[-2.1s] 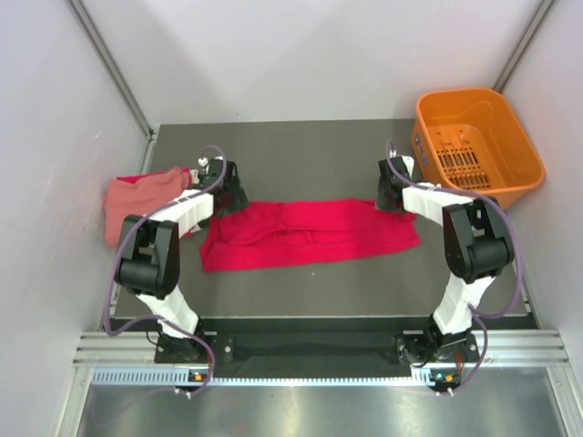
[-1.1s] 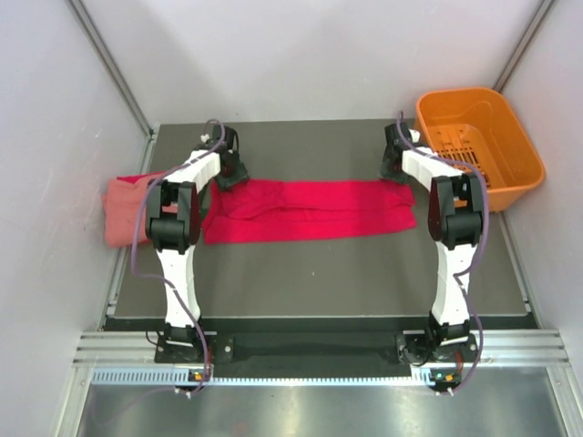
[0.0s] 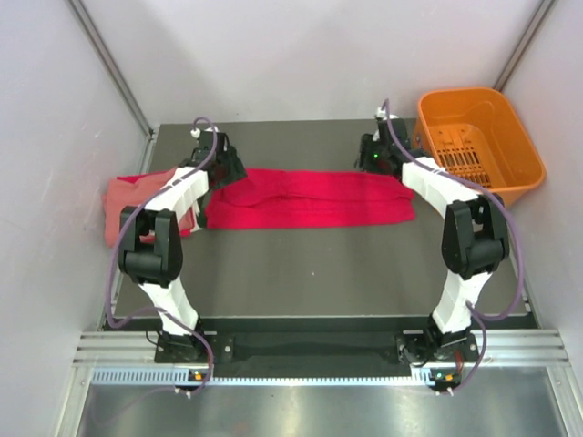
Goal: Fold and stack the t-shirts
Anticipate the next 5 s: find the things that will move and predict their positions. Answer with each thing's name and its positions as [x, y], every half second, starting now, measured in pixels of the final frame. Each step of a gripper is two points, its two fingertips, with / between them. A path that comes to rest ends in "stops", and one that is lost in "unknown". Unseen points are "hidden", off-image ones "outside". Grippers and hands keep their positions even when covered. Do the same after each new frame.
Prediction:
robot's left gripper: [227, 183]/[244, 176] [236, 193]/[248, 188] [245, 206]/[255, 202] [250, 211]/[250, 211] [242, 224]/[252, 220] [236, 194]/[248, 188] stops
robot's right gripper: [355, 166]/[367, 168] [324, 175]/[335, 175] [321, 181]/[332, 181] [285, 186]/[295, 188] [271, 190]/[281, 191] [268, 206]/[273, 206] [279, 219]/[283, 219] [286, 227]/[299, 226] [251, 213]/[265, 212] [237, 225]/[249, 224] [241, 259]/[251, 256]

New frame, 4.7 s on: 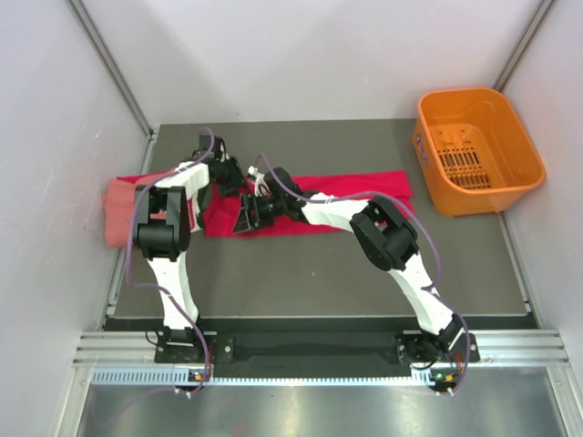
red t-shirt: [306, 204] [306, 204] [306, 204] [306, 204] [306, 204] [307, 204] [309, 204] [313, 202] [313, 203] [306, 210] [299, 217]
robot's left gripper: [238, 194]/[249, 188] [234, 197]/[246, 190] [200, 204]/[223, 186] [213, 221]/[234, 203] [226, 256]/[246, 236] [229, 250]/[248, 230] [238, 219]/[256, 201] [239, 202]/[257, 185] [238, 194]/[257, 178] [239, 185]/[258, 170] [248, 170]/[266, 156]
robot's right gripper: [233, 233]/[244, 232] [275, 249]/[286, 244] [368, 215]/[382, 216] [389, 209]/[400, 211] [388, 207]/[395, 209] [390, 211]/[396, 212] [387, 227]/[395, 228] [387, 234]/[404, 235] [388, 235]/[405, 236] [382, 239]/[385, 239] [268, 306]/[284, 299]

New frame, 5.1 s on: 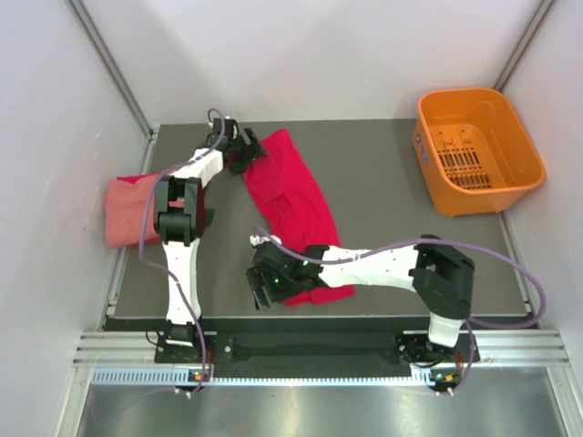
red t-shirt: [299, 217] [301, 217] [305, 218] [307, 218] [306, 217] [306, 217] [305, 217] [305, 217] [304, 218] [304, 218] [303, 205]
robot's left gripper: [250, 169]/[268, 156] [260, 161]/[276, 150] [286, 159]/[302, 150] [277, 163]/[295, 153] [238, 206]/[259, 194] [235, 246]/[257, 235] [269, 289]/[291, 283] [282, 301]/[291, 298] [284, 303]/[284, 303] [284, 303]/[284, 303] [283, 270]/[283, 270]
robot's right gripper: [258, 305]/[280, 295] [316, 233]/[337, 231] [342, 227]/[362, 227] [346, 244]/[365, 244] [350, 253]/[368, 252] [352, 268]/[364, 268] [346, 292]/[355, 292] [342, 298]/[342, 298] [341, 301]/[341, 301] [347, 299]/[347, 299] [340, 261]/[340, 261]

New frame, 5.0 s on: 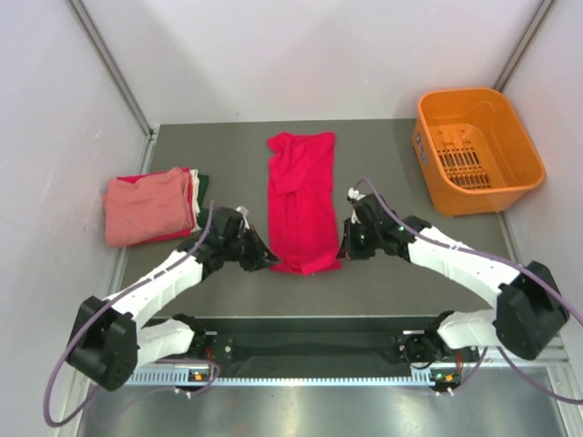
red t-shirt: [302, 203] [302, 195] [302, 189] [302, 188] [302, 188] [302, 188] [302, 188] [302, 188] [302, 188] [302, 191] [306, 206]
robot's left gripper: [280, 262]/[280, 262] [275, 222]/[275, 222] [278, 199]/[279, 198] [257, 222]/[274, 207] [260, 246]/[274, 236] [270, 243]/[279, 237] [270, 243]/[277, 238] [263, 245]/[274, 239] [269, 245]/[277, 241] [274, 245]/[274, 245] [275, 257]/[275, 257]
robot's right gripper: [339, 256]/[339, 256] [332, 217]/[332, 217] [328, 193]/[332, 194] [337, 211]/[359, 213] [336, 236]/[348, 238] [333, 237]/[337, 238] [334, 238]/[334, 238] [334, 238]/[334, 238] [334, 238]/[334, 238] [335, 238]/[335, 238] [342, 252]/[342, 252]

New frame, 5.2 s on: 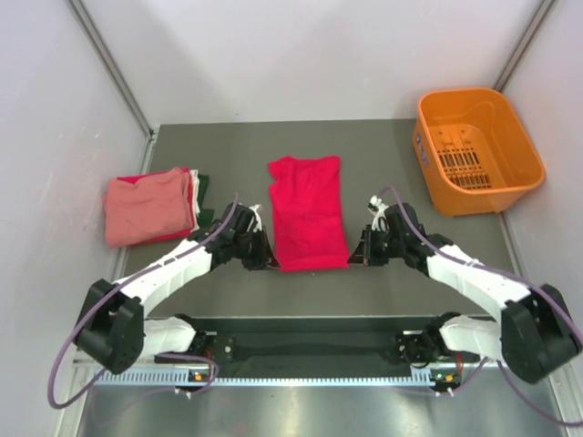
red t-shirt: [308, 213] [310, 214] [311, 211] [311, 206] [308, 201] [308, 201] [308, 201] [309, 202] [318, 204] [333, 206] [338, 207]
stack of folded t-shirts: [155, 207] [155, 207] [155, 207] [155, 207] [155, 207] [155, 207] [155, 207] [155, 207] [169, 205] [195, 202] [207, 200]
robot's left gripper: [279, 267]/[279, 267] [285, 255]/[285, 255] [279, 236]/[279, 236] [276, 188]/[276, 188] [260, 178]/[279, 162] [246, 202]/[267, 191] [201, 194]/[223, 189] [199, 198]/[205, 198] [216, 202]/[216, 202] [248, 199]/[248, 199] [264, 191]/[279, 191]
robot's right gripper: [349, 261]/[349, 261] [361, 249]/[361, 249] [358, 232]/[358, 232] [349, 183]/[349, 183] [336, 163]/[358, 167] [336, 179]/[356, 182] [329, 186]/[344, 189] [335, 191]/[336, 191] [347, 198]/[347, 198] [371, 204]/[372, 204] [372, 203]/[386, 208]

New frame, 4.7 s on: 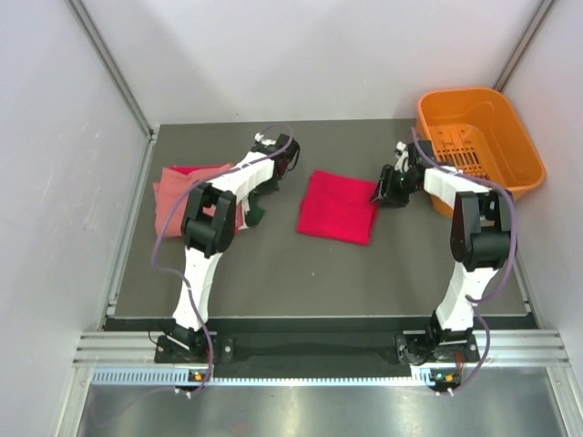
red t-shirt: [338, 207] [338, 207] [338, 207] [338, 206] [339, 206] [338, 207] [327, 207] [282, 190] [238, 192] [206, 198] [199, 195]
robot's left gripper: [257, 194]/[257, 194] [258, 191]/[284, 189] [290, 184]/[313, 182] [296, 190]/[315, 187] [302, 187]/[314, 184] [315, 185]/[319, 184] [303, 190]/[303, 190] [264, 159]/[264, 159] [187, 164]/[187, 164] [156, 181]/[156, 181] [155, 174]/[155, 174]
robot's right gripper: [370, 202]/[380, 205] [370, 202]/[390, 209] [368, 204]/[384, 212] [372, 193]/[376, 195] [373, 192]/[373, 192] [372, 191]/[372, 191] [354, 185]/[355, 185] [325, 173]/[325, 173] [280, 166]/[280, 165] [246, 178]/[246, 178] [237, 171]/[237, 170]

